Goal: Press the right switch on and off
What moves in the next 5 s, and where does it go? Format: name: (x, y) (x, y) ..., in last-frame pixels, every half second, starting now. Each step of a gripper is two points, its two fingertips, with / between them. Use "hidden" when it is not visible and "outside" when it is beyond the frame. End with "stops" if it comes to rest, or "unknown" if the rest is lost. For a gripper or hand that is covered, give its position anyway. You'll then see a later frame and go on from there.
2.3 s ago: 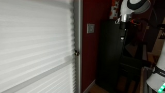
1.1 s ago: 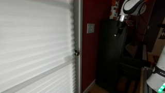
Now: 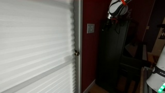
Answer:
gripper: (107, 32)/(103, 33) (106, 31)/(101, 31) (101, 29)/(98, 29) (97, 29)/(97, 29) (95, 28)/(95, 28) (93, 28)/(93, 28) (94, 30)/(94, 30) (95, 29)/(95, 29) (96, 29)/(96, 29) (96, 28)/(96, 28) (95, 28)/(95, 28)

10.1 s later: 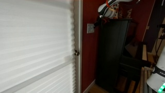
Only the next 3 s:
gripper: (94, 29)/(94, 29) (94, 29)/(94, 29) (94, 29)/(94, 29) (94, 29)/(94, 29) (97, 25)/(97, 25) (110, 20)/(107, 20) (127, 13)/(121, 15)

